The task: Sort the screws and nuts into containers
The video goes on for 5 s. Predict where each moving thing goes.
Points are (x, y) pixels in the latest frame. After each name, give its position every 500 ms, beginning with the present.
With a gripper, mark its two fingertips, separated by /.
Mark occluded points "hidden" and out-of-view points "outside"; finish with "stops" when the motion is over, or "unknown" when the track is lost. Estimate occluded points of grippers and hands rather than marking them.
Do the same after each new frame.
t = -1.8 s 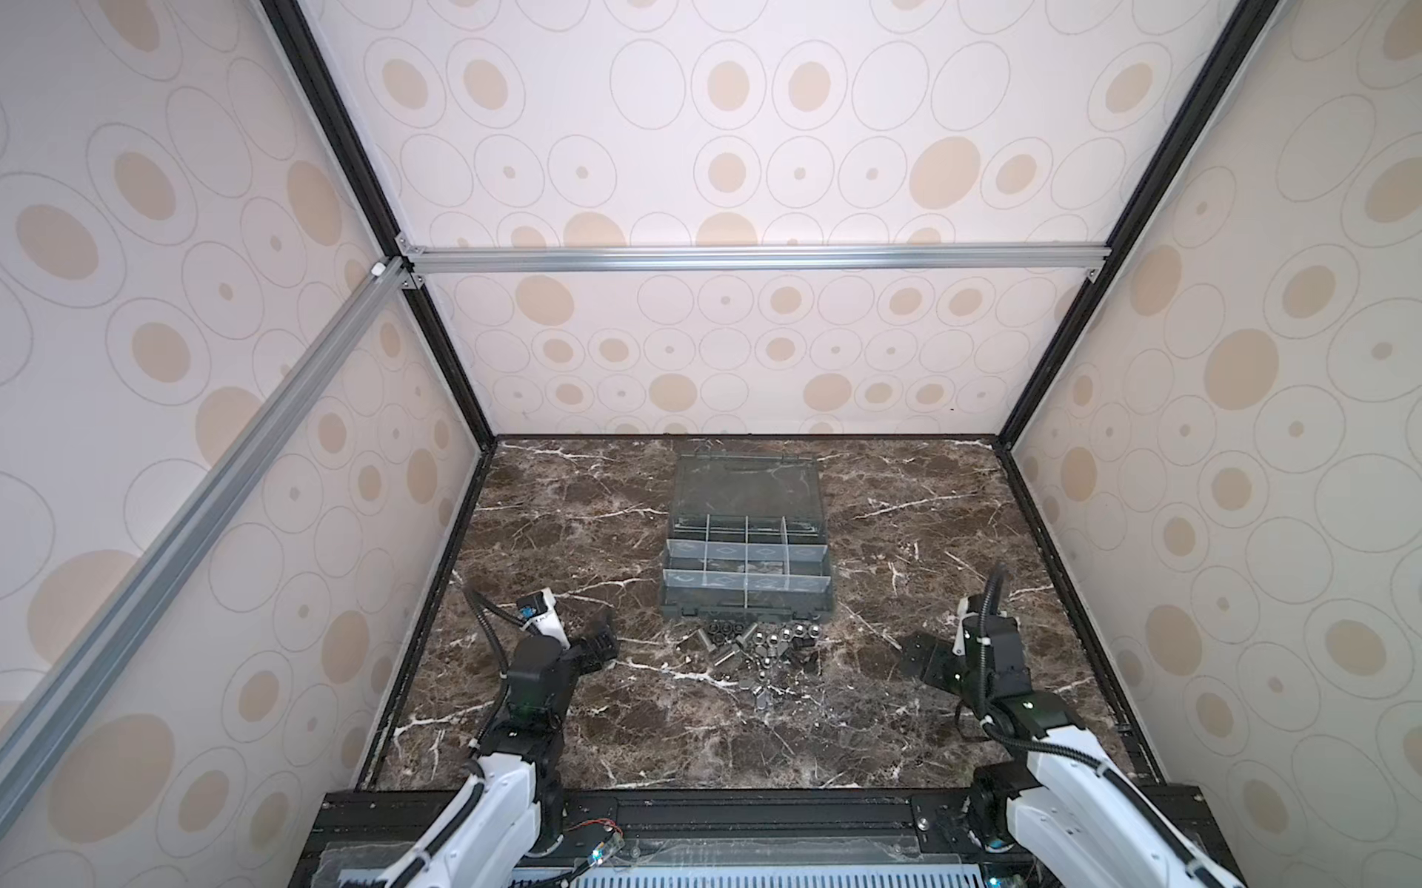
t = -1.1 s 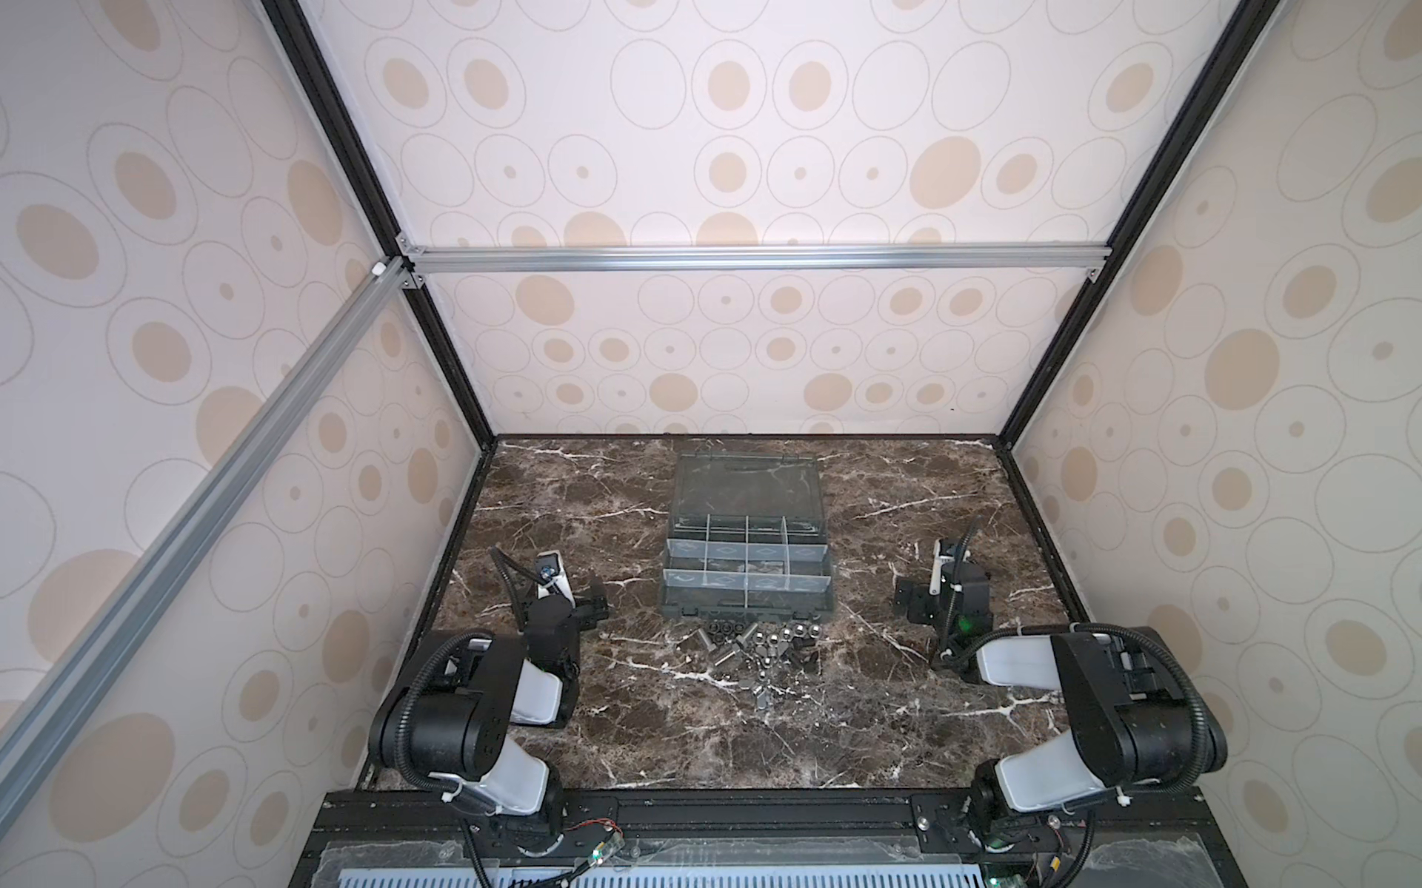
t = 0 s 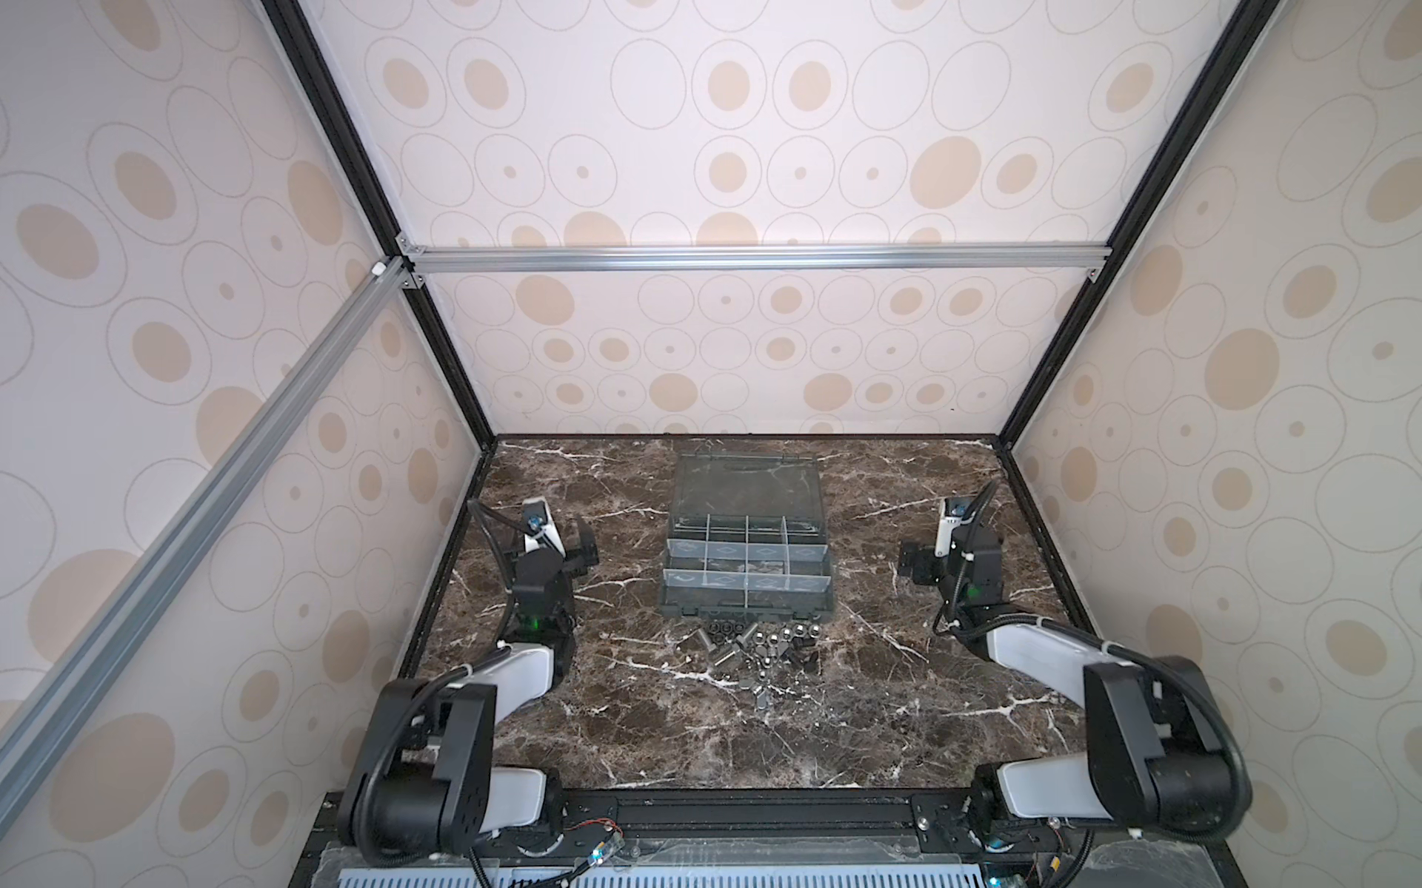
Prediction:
left gripper: (596, 559)/(587, 528) (621, 593)/(617, 562) (649, 628)/(649, 598) (681, 664)/(681, 634) (708, 663)/(715, 632) (710, 665)/(724, 636) (703, 666)/(715, 637) (704, 663)/(714, 639) (706, 659)/(715, 641) (708, 656)/(715, 643) (708, 636)/(715, 625)
right gripper: (900, 571)/(904, 546) (855, 620)/(854, 592) (826, 653)/(822, 622) (820, 659)/(818, 628) stops

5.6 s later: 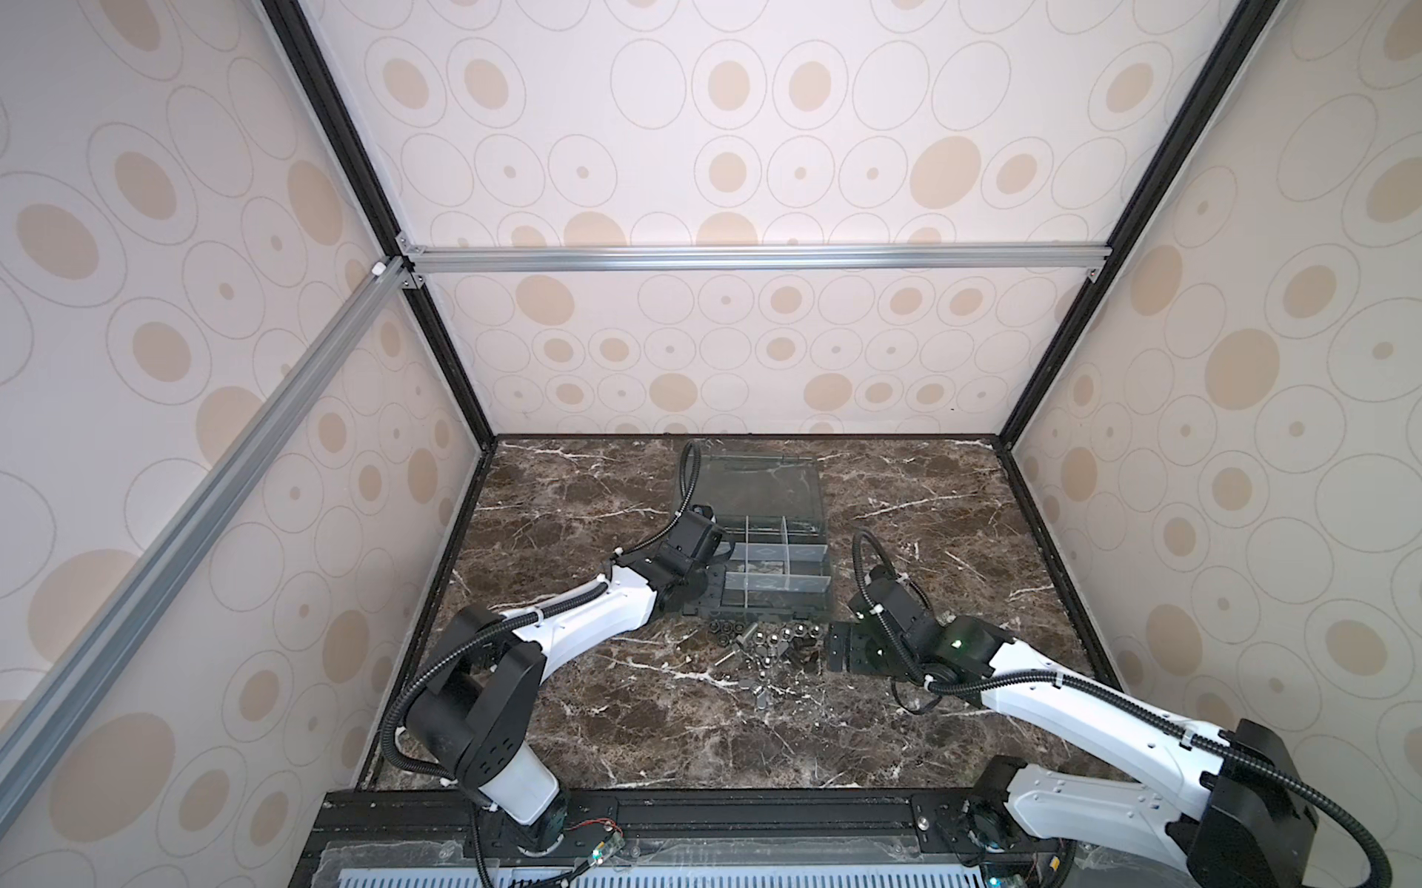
left gripper: (707, 608)/(713, 597) (707, 608)/(713, 597) (703, 610)/(711, 592) (699, 610)/(707, 587) (689, 614)/(694, 588) (673, 628)/(675, 599) (662, 642)/(662, 615) (653, 650)/(649, 624) stops
right gripper: (829, 668)/(829, 635) (831, 670)/(831, 637) (833, 672)/(833, 639) (828, 674)/(828, 641) (803, 673)/(800, 638) (753, 675)/(744, 642) (718, 684)/(704, 657) (709, 684)/(696, 657) (712, 684)/(698, 658) stops

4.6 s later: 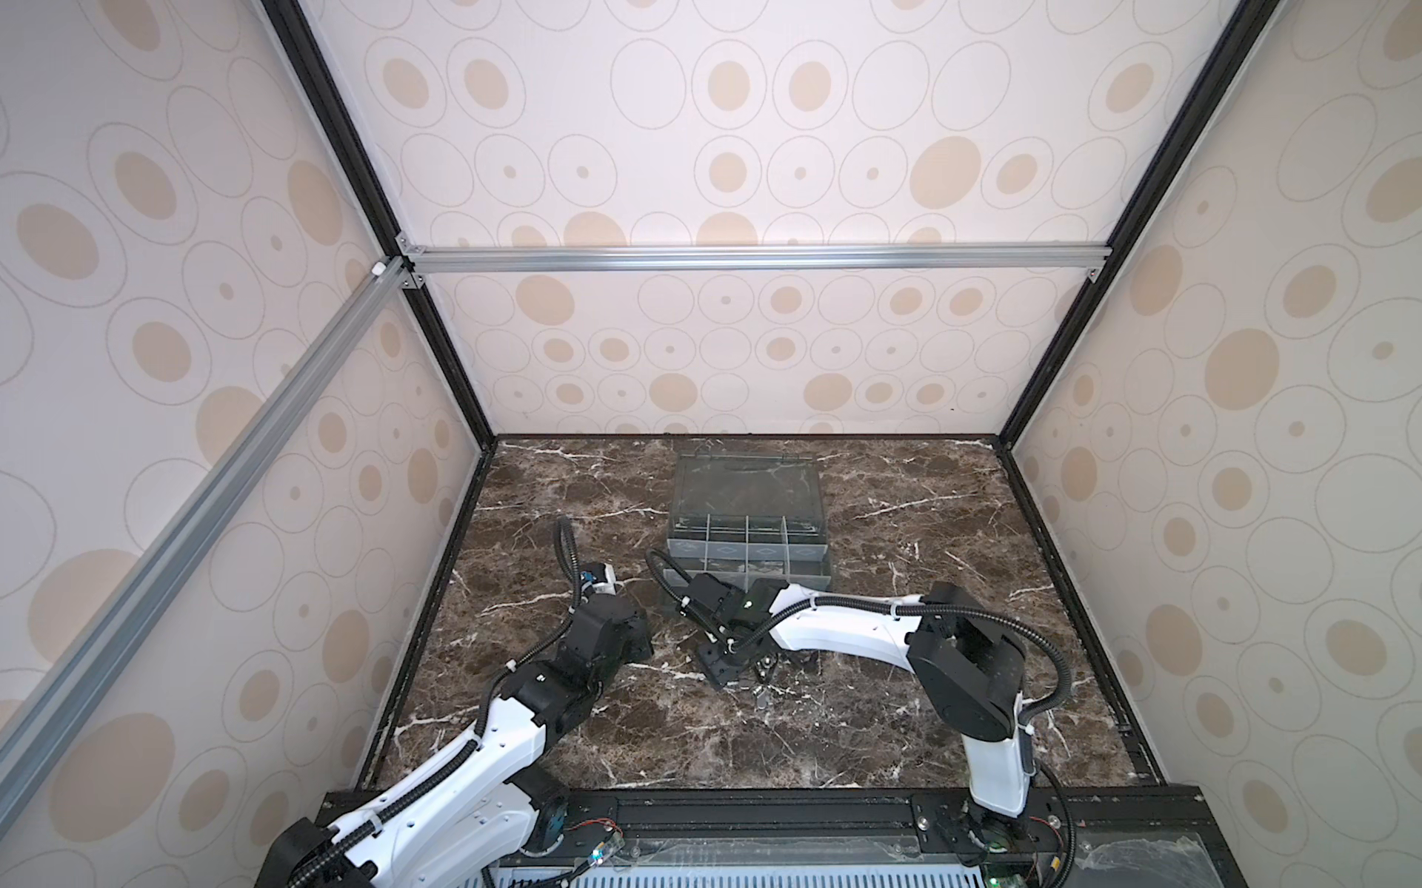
left gripper: (651, 657)/(647, 630) (651, 657)/(647, 630) (651, 657)/(647, 630) (651, 654)/(647, 627) (653, 653)/(649, 627) (659, 653)/(656, 626) (670, 650)/(669, 622) (680, 647)/(681, 619) (701, 647)/(707, 618) (730, 648)/(740, 619) (741, 654)/(754, 626)
right gripper: (715, 684)/(702, 662) (711, 682)/(702, 668) (709, 682)/(702, 670) (717, 648)/(710, 637) (720, 609)/(713, 598) (729, 616)/(720, 600) (745, 621)/(736, 601) (760, 626)/(751, 601) (784, 635)/(778, 607) (814, 646)/(811, 615) (825, 655)/(825, 624)

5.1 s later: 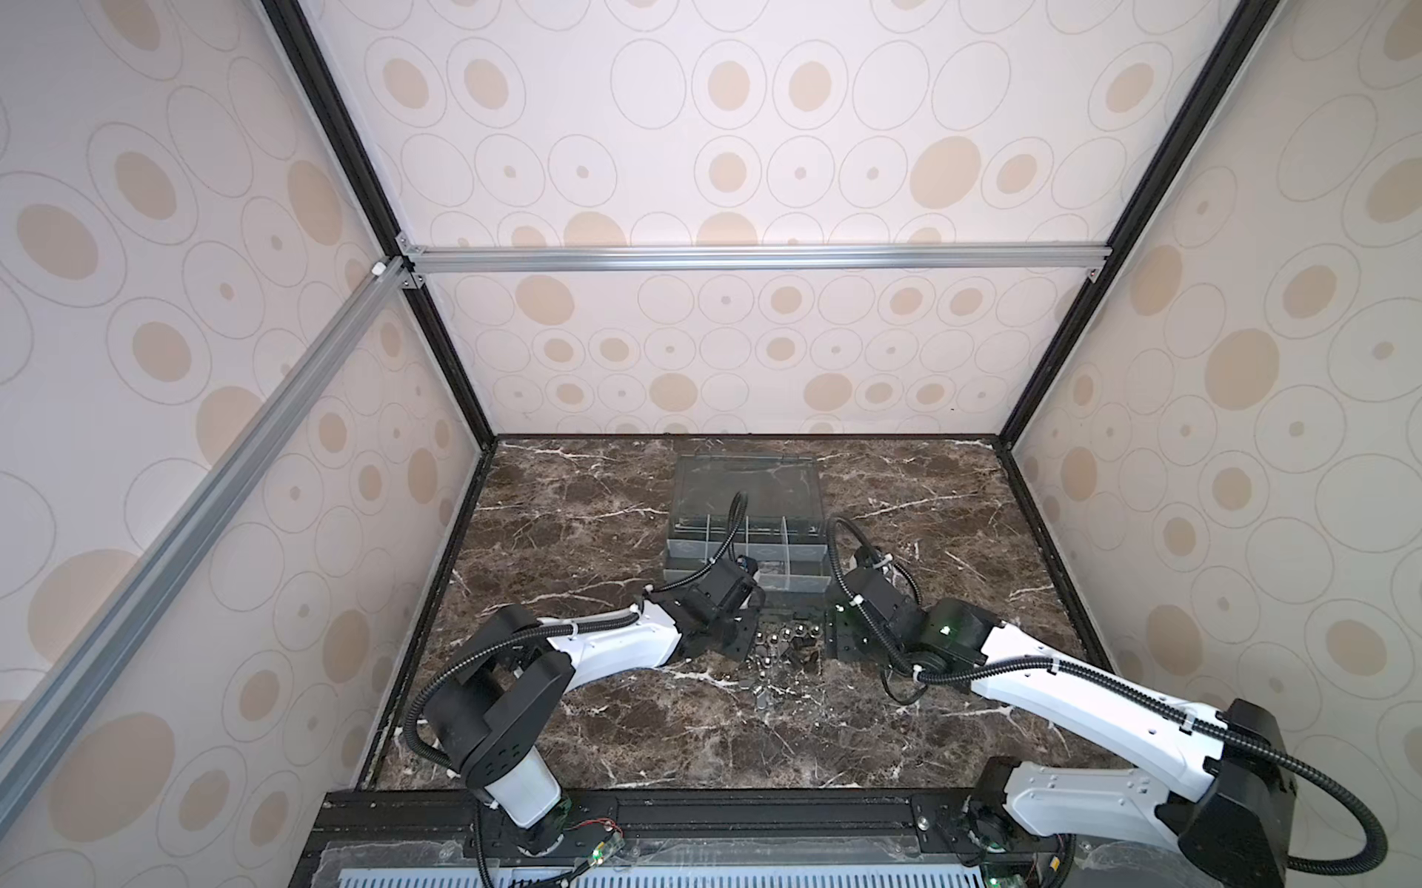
left gripper: (742, 655)/(755, 628) (744, 655)/(760, 628) (732, 673)/(749, 645) (725, 680)/(741, 653) (727, 677)/(740, 653) (729, 677)/(740, 659) (730, 668)/(739, 654) (728, 650)/(737, 637) (727, 635)/(736, 624) stops
right gripper: (827, 657)/(827, 626) (829, 659)/(829, 628) (830, 663)/(830, 632) (833, 667)/(833, 635) (836, 671)/(836, 638) (839, 674)/(839, 641) (841, 675)/(841, 642) stops

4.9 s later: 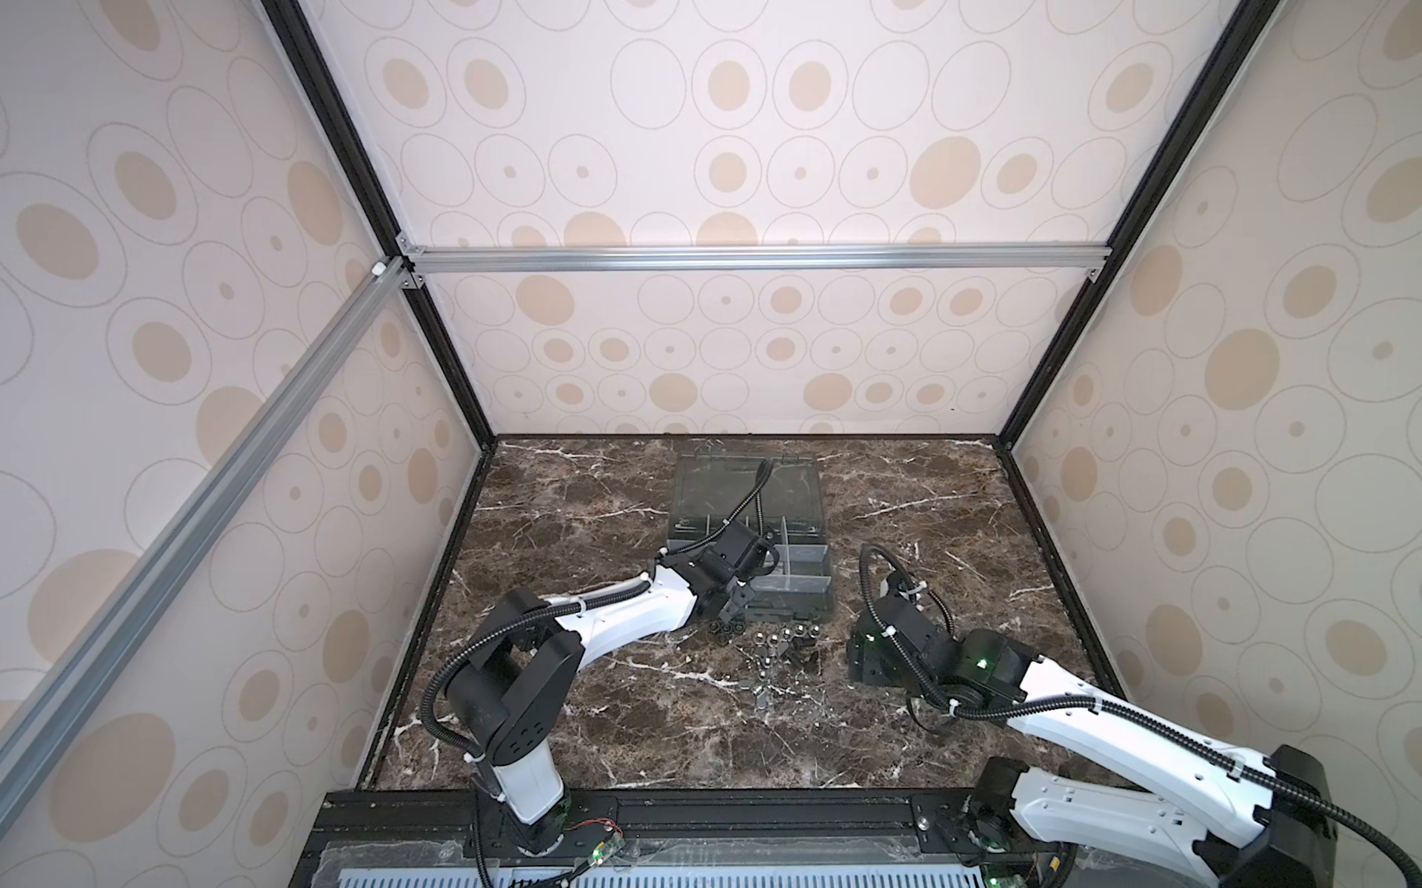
left gripper: (731, 633)/(740, 622) (725, 632)/(738, 615) (715, 626)/(731, 606) (696, 633)/(709, 608) (684, 644)/(696, 617) stops
right gripper: (849, 677)/(851, 644) (849, 677)/(851, 644) (849, 677)/(849, 644) (838, 675)/(835, 642) (811, 675)/(807, 642) (793, 690)/(787, 659) (775, 702)/(767, 675) (766, 704)/(757, 681) (764, 704)/(757, 689) (771, 691)/(764, 679) (778, 676)/(772, 664)

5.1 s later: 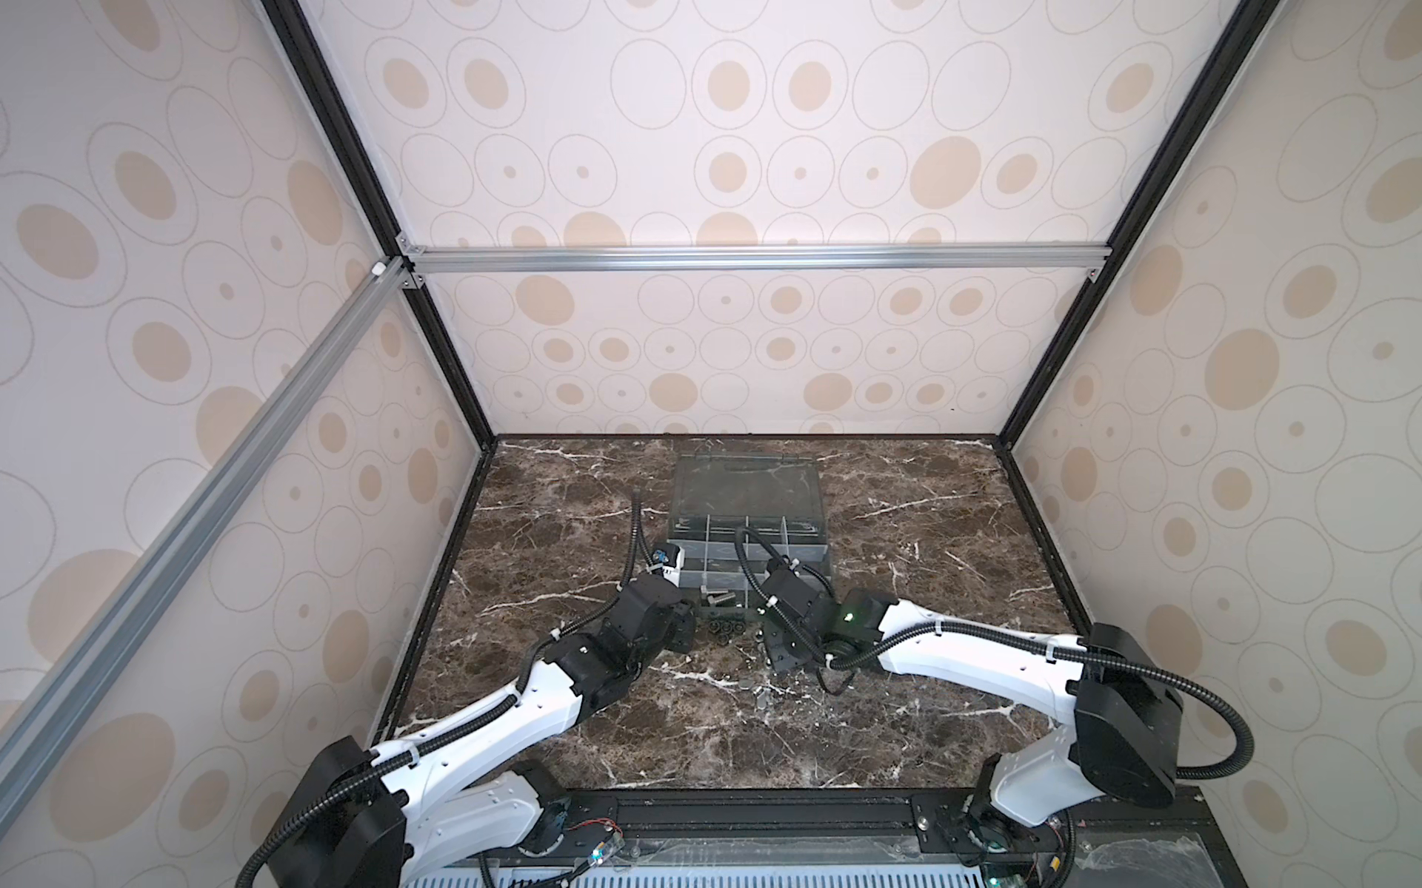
left gripper: (684, 650)/(693, 624) (688, 654)/(696, 627) (690, 656)/(699, 629) (692, 657)/(702, 630) (694, 657)/(705, 628) (698, 658)/(709, 629) (704, 659)/(713, 630) (711, 670)/(720, 640) (720, 686)/(726, 653) (733, 699)/(736, 669) (740, 702)/(742, 675)
right gripper: (780, 673)/(773, 662) (790, 643)/(785, 632) (790, 626)/(786, 615) (785, 622)/(780, 605) (785, 625)/(778, 598) (801, 642)/(796, 612) (809, 657)/(807, 626) (810, 661)/(807, 630) (813, 666)/(811, 635) stops

